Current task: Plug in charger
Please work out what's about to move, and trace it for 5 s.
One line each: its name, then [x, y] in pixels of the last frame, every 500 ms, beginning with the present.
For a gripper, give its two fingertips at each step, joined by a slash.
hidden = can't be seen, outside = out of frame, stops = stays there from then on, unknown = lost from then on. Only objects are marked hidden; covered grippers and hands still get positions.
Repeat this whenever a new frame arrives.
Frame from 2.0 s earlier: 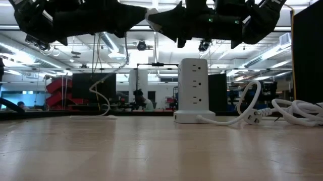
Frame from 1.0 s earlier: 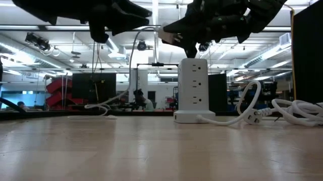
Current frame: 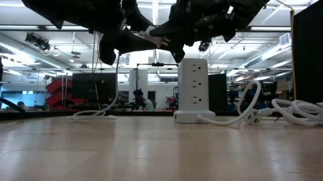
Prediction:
white charger block: [153, 37] [155, 37] [158, 47] [161, 58] [160, 61] [155, 57] [156, 58] [157, 62] [157, 64] stops
white USB cable: [106, 106] [105, 106] [102, 108] [98, 109] [98, 110] [98, 110] [97, 110] [95, 110] stops
white power strip tower: [194, 92] [194, 92] [194, 92] [194, 92] [194, 92] [194, 92] [194, 92] [194, 92] [193, 91] [191, 88] [188, 83]
robot's left gripper: [159, 31]/[156, 44] [159, 32]/[157, 39] [157, 34]/[155, 41] [163, 51]/[162, 60] [166, 55]/[166, 65] [158, 49]/[158, 58] [159, 52]/[160, 61] [160, 55]/[160, 64] [160, 58]/[160, 67] stops
robot's right gripper: [151, 36]/[150, 43] [151, 35]/[150, 43] [165, 18]/[160, 36] [183, 49]/[182, 59] [191, 45]/[188, 51] [209, 51]/[205, 58] [202, 69]/[196, 77] [181, 79]/[176, 87] [184, 81]/[179, 88] [184, 81]/[179, 88] [178, 67]/[172, 78]

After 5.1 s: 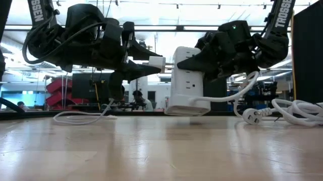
white charger block: [157, 65] [157, 64] [158, 60] [159, 60] [159, 60] [159, 55] [158, 49] [156, 51] [156, 61] [157, 68] [157, 68]
white power strip tower: [188, 82] [188, 85] [185, 84] [184, 85] [185, 85] [182, 82] [179, 78] [176, 79] [177, 86] [178, 90] [179, 90]
robot's left gripper: [161, 59]/[160, 67] [161, 58]/[160, 67] [163, 54]/[163, 63] [163, 56]/[162, 65] [165, 57]/[163, 66] [165, 54]/[164, 63] [165, 42]/[163, 52] [166, 46]/[164, 59] [165, 47]/[164, 60] [146, 29]/[149, 34] [144, 54]/[141, 52]
robot's right gripper: [177, 68]/[172, 79] [176, 72]/[172, 83] [176, 66]/[171, 79] [170, 67]/[166, 81] [175, 70]/[171, 83] [170, 68]/[165, 79] [171, 58]/[161, 68] [167, 66]/[161, 73] [168, 82]/[166, 84] [171, 86]/[169, 87] [170, 85]/[168, 87]

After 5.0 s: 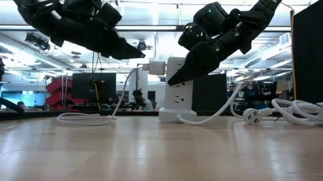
robot's left gripper: [145, 55]/[142, 52] [147, 62]/[145, 58] [156, 66]/[155, 62] [155, 67]/[154, 66] [156, 66]/[154, 64] [158, 70]/[157, 68] [159, 72]/[158, 71] [159, 73]/[158, 72] [158, 76]/[157, 75] [143, 65]/[142, 64] [139, 61]/[138, 61]
robot's right gripper: [170, 85]/[168, 87] [169, 85]/[168, 86] [168, 83]/[167, 85] [168, 82]/[166, 85] [167, 80]/[165, 83] [167, 82]/[167, 84] [169, 84]/[168, 86] [169, 83]/[170, 86] [179, 70]/[178, 76] [189, 72]/[187, 78] [200, 48]/[199, 53]

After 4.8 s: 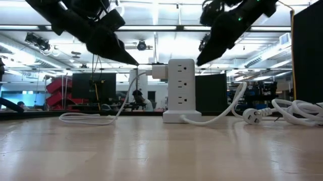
robot's left gripper: [138, 63]/[136, 63] [144, 53]/[143, 51] [147, 65]/[146, 63] [149, 66]/[149, 64] [153, 59]/[150, 52] [156, 61]/[152, 54] [165, 70]/[163, 63] [166, 73]/[165, 68] stops
robot's right gripper: [198, 61]/[197, 65] [202, 45]/[201, 52] [202, 51]/[204, 58] [197, 51]/[200, 59] [191, 54]/[190, 63] [178, 66]/[179, 74] [178, 67]/[179, 75] [178, 68]/[178, 75] [176, 68]/[177, 75] [178, 69]/[177, 77] [178, 71]/[177, 76]

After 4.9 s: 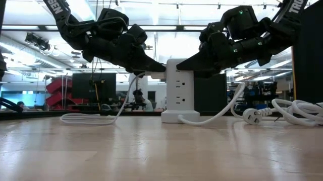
white charger block: [158, 72] [145, 77] [145, 71] [146, 58] [151, 41] [152, 24] [142, 25] [144, 24] [162, 23] [180, 30] [178, 24]
white USB cable: [102, 111] [94, 112] [96, 111] [100, 109] [107, 105] [112, 101] [109, 101] [111, 101] [121, 102] [129, 104] [128, 103]
robot's left gripper: [166, 71]/[165, 68] [155, 76]/[153, 75] [152, 70]/[151, 69] [152, 57]/[150, 56] [158, 38]/[157, 41] [164, 21]/[163, 28] [159, 18]/[159, 28] [149, 19]/[149, 29] [168, 19]/[169, 29] [183, 21]/[184, 31] [182, 11]/[183, 21]
robot's right gripper: [178, 70]/[177, 76] [179, 75]/[178, 79] [178, 72]/[178, 78] [180, 48]/[178, 58] [173, 34]/[172, 47] [170, 25]/[170, 46] [170, 24]/[171, 45] outside/[171, 27] [170, 7]/[173, 31] [169, 24]/[174, 40] [170, 23]/[171, 33]

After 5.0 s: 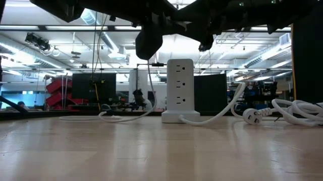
white charger block: [178, 24] [178, 24] [178, 24] [178, 21] [178, 21] [178, 21] [181, 20] [189, 31] [204, 40] [211, 59] [215, 69]
white USB cable: [128, 103] [128, 103] [127, 103] [127, 102] [126, 102] [123, 102] [115, 103] [103, 110] [90, 114] [74, 112] [71, 112]
robot's left gripper: [182, 11]/[183, 21] [183, 6]/[185, 16] outside [162, 6]/[165, 21] [166, 16]/[167, 21] [164, 21]/[164, 22] [154, 27]/[154, 27] [137, 46]/[137, 46] [134, 92]/[134, 92] [130, 118]/[129, 118] [133, 114]/[131, 116]
robot's right gripper: [170, 23]/[171, 33] [170, 24]/[171, 30] [170, 24]/[171, 29] [171, 17]/[171, 24] [171, 17]/[171, 24] [171, 18]/[171, 24] [171, 20]/[171, 26] [184, 35]/[185, 38] [199, 37]/[200, 40] [204, 55]/[205, 57] [211, 75]/[213, 77]

